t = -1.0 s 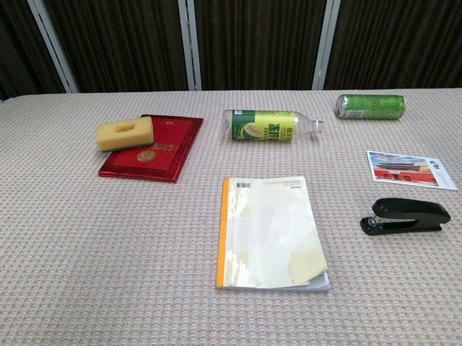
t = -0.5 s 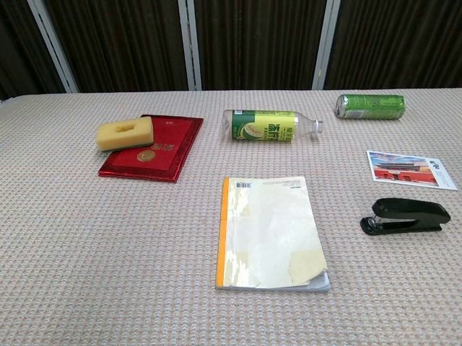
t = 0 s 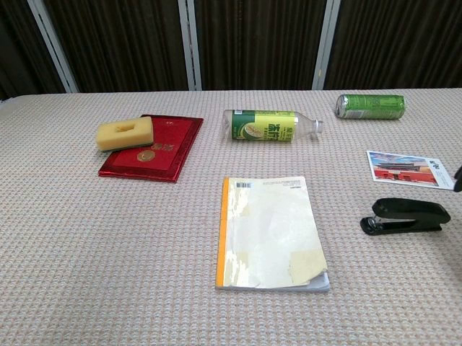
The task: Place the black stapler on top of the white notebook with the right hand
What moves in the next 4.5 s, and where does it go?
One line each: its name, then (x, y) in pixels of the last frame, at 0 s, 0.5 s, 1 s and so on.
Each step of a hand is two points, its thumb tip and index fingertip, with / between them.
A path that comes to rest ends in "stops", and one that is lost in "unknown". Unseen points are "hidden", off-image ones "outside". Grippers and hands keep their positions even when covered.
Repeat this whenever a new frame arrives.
black stapler: (405, 216) (405, 216) (406, 217) (409, 219) (393, 213) (343, 225) (275, 248) (256, 239) (263, 233) (264, 235)
right robot hand: (461, 234)/(455, 190) (435, 232)/(401, 186) (408, 236)/(384, 200) (400, 228)/(394, 206) (385, 222)/(381, 200) (334, 236)/(329, 210) (267, 258)/(260, 229) (248, 249)/(241, 222) (264, 232)/(243, 187) (277, 219)/(238, 147)

